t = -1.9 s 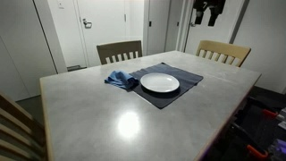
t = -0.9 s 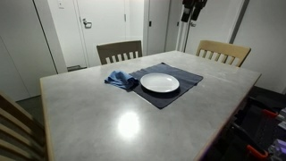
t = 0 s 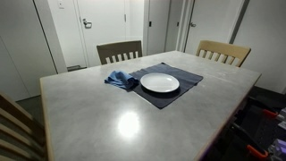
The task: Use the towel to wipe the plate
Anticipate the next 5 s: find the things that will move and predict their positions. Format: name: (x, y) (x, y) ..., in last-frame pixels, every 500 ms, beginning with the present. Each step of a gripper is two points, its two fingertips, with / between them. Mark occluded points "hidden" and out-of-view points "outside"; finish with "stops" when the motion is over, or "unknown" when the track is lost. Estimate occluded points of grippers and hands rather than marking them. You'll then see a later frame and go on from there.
gripper: outside (160, 4)/(153, 6) (152, 13)/(143, 16) (143, 32)/(133, 36) (139, 42)/(128, 46) (134, 48)/(124, 53) (131, 59)/(121, 63) (133, 68)/(123, 72) (131, 71)/(121, 76) (128, 73)/(118, 78) (127, 77)/(119, 81)

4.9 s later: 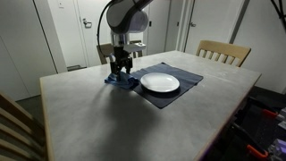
light blue towel: (121, 80) (122, 80) (122, 81) (119, 81) (121, 80) (127, 78) (134, 76) (150, 76) (153, 80) (155, 82) (157, 85)
gripper: (128, 77)/(119, 81) (125, 78)/(122, 80) (125, 79)/(124, 80) (121, 78)/(120, 78) (123, 75)/(122, 76) (127, 75)/(126, 76) (137, 73)/(136, 74) (156, 73)/(155, 74) (155, 78)/(154, 79) (154, 87)/(153, 88) (160, 87)/(159, 87)

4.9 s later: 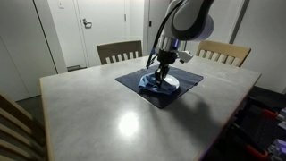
light blue towel: (156, 85) (163, 84) (169, 82) (163, 78) (157, 80) (152, 82) (162, 84) (170, 85) (163, 82) (157, 79) (153, 79)
gripper: (158, 87)/(158, 87) (168, 86)/(167, 86) (171, 83)/(170, 83) (166, 79)/(165, 79) (153, 79)/(152, 80) (153, 83)/(152, 84) (166, 85)/(165, 86) (171, 85)/(170, 86) (172, 84)/(170, 84) (164, 79)/(162, 79) (152, 79)/(151, 80)

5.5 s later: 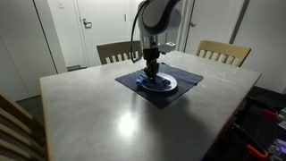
light blue towel: (153, 82) (165, 84) (167, 81) (168, 79) (164, 77) (159, 77) (153, 78) (147, 76) (138, 69) (129, 69) (126, 77)
white plate: (158, 82) (158, 82) (160, 81) (163, 80) (166, 81) (170, 81) (168, 81) (165, 80) stops
gripper: (154, 83)/(153, 84) (165, 84)/(165, 85) (172, 82)/(171, 82) (170, 80)/(169, 80) (167, 79)/(166, 79) (161, 78)/(160, 79) (156, 80)/(155, 81) (150, 76)/(148, 77) (140, 63)/(139, 64) (131, 65)/(130, 66) (128, 76)/(127, 77)

